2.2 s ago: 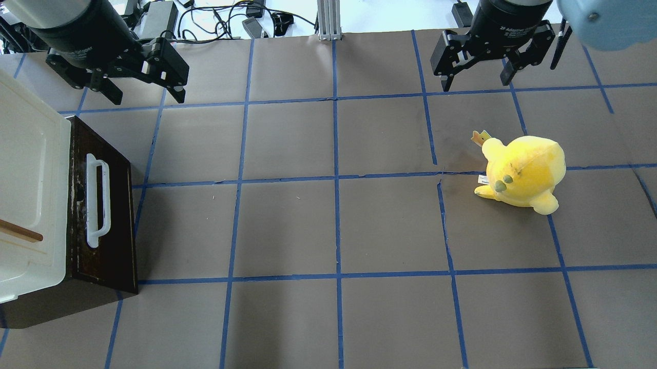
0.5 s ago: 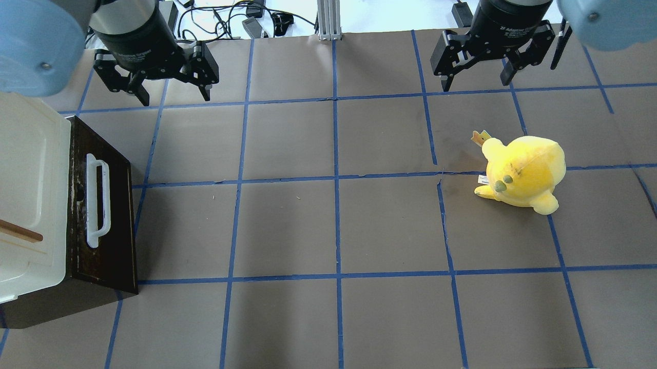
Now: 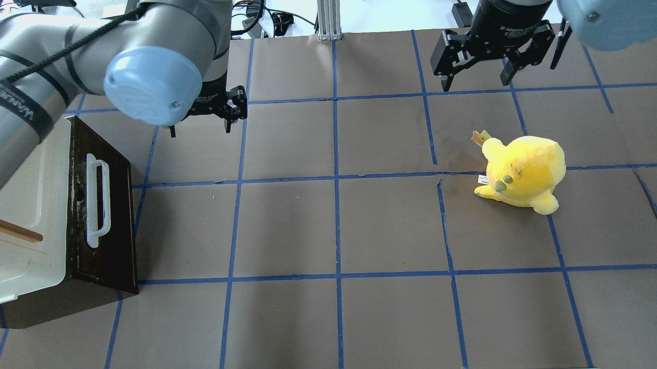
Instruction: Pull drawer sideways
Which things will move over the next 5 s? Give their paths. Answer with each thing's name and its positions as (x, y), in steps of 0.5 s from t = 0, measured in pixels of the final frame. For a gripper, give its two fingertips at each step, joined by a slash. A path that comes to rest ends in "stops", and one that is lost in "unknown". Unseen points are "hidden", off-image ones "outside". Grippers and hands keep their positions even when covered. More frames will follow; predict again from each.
robot's left gripper: (176, 129)/(226, 125) (161, 157)/(206, 155) (138, 167)/(182, 172) (120, 171)/(164, 180) (103, 172)/(144, 186) (104, 169)/(139, 186) (97, 177)/(133, 195) (92, 178)/(128, 197) (90, 178)/(120, 196) (85, 184)/(111, 198) (85, 185)/(106, 197)

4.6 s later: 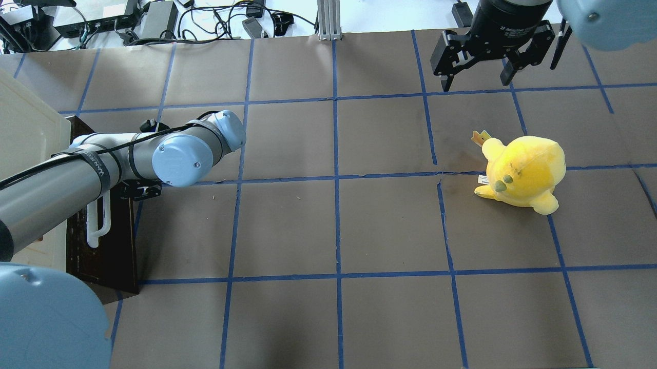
robot's left gripper: (84, 184)/(109, 198) (86, 186)/(104, 196) (86, 186)/(104, 195) (86, 183)/(106, 194) (89, 183)/(108, 193) (96, 180)/(112, 190) (95, 182)/(111, 191) (96, 184)/(110, 191) stops

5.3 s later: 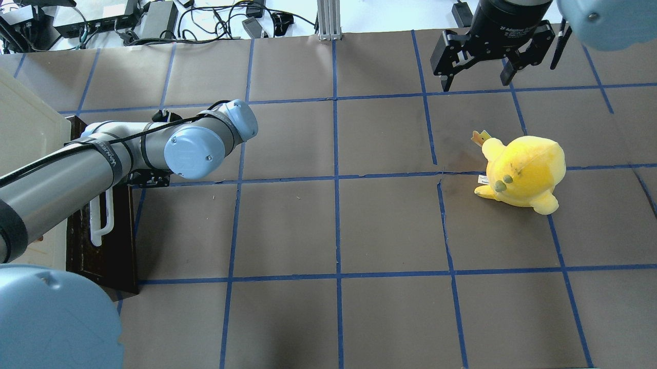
dark wooden drawer with white handle: (46, 210) (46, 210) (46, 210) (46, 210) (46, 210) (46, 210) (46, 210) (46, 210) (49, 209) (53, 208) (62, 206)

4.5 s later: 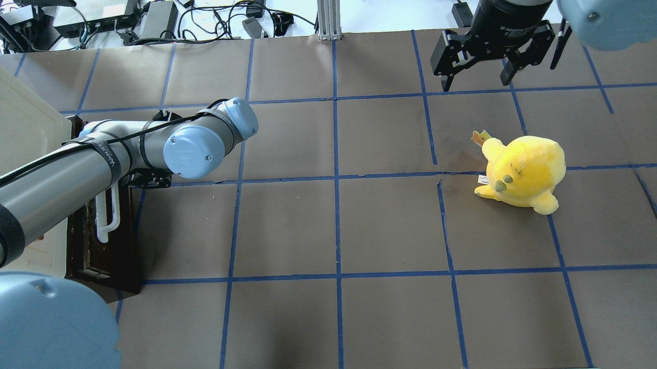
dark wooden drawer with white handle: (53, 208) (62, 206) (71, 205) (81, 202) (92, 200) (94, 201) stops
robot's left gripper: (106, 181)/(115, 186) (116, 179)/(125, 184) (127, 178)/(136, 182) (138, 172)/(147, 177) (146, 171)/(155, 176) (149, 172)/(157, 177) (151, 172)/(160, 177) (148, 169)/(164, 178) (157, 155)/(198, 171) (174, 130)/(222, 144) (147, 115)/(205, 121)

